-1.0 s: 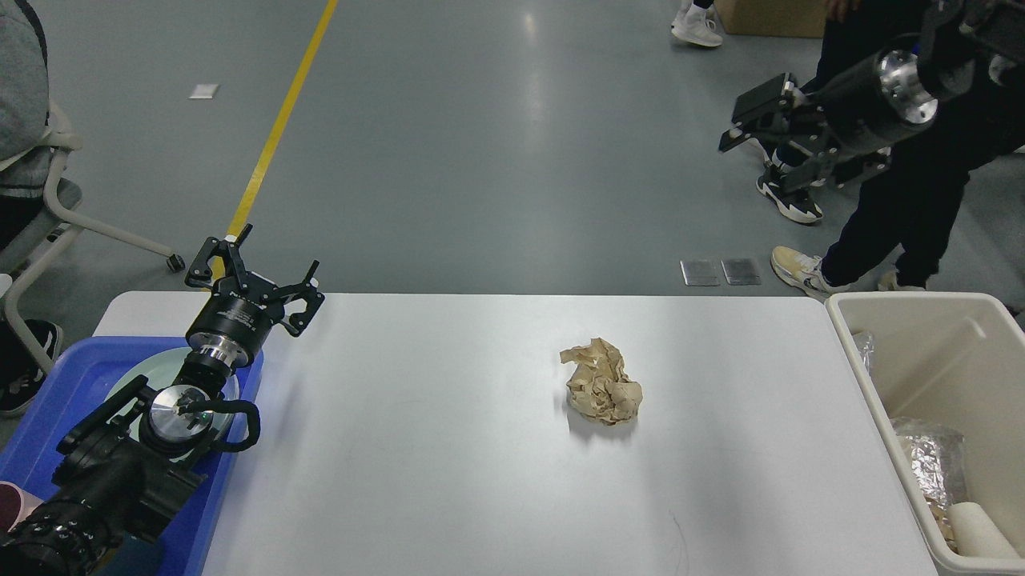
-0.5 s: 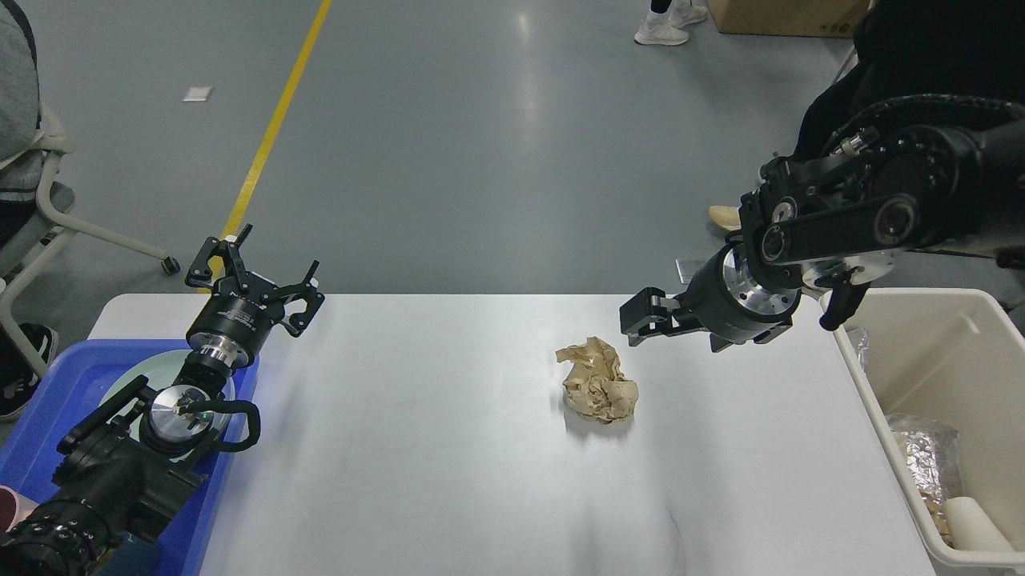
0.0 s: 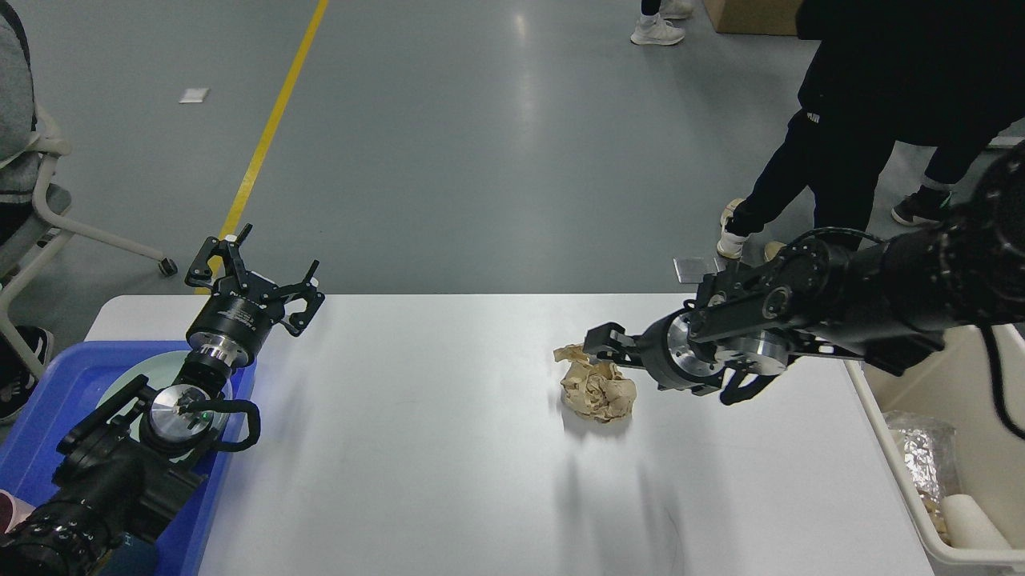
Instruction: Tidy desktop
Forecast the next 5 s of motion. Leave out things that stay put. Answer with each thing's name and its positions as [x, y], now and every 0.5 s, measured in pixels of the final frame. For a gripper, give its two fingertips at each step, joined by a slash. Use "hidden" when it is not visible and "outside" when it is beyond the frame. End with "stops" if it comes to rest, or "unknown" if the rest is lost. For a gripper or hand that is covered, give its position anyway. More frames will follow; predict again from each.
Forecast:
crumpled brown paper: [597, 384] [599, 385] [605, 387] [617, 394] [645, 395] [730, 362] [938, 365] [993, 430] hidden hidden hidden
robot's right gripper: [594, 358]/[656, 381] [555, 351]/[611, 371] [581, 385]/[613, 391] [605, 399]/[605, 399] [634, 377]/[634, 377] [690, 332]/[690, 332] [934, 339]/[934, 339] [930, 418]/[1005, 437] [918, 408]/[992, 429] [903, 246]/[971, 272] [668, 304]/[738, 323]

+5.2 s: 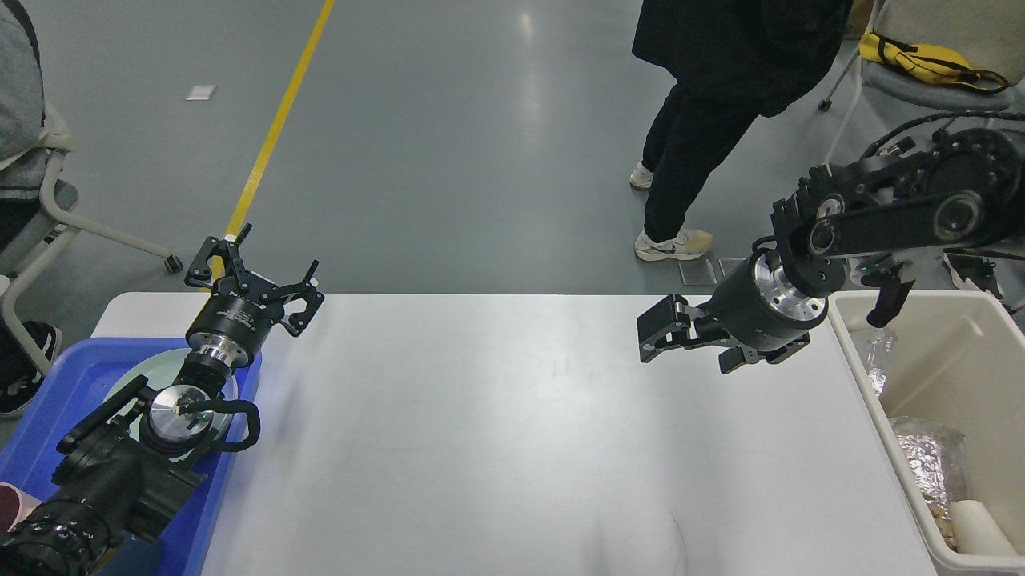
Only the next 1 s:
robot's right gripper: [645, 355]/[718, 364] [683, 293]/[742, 322] [810, 173]/[768, 230]

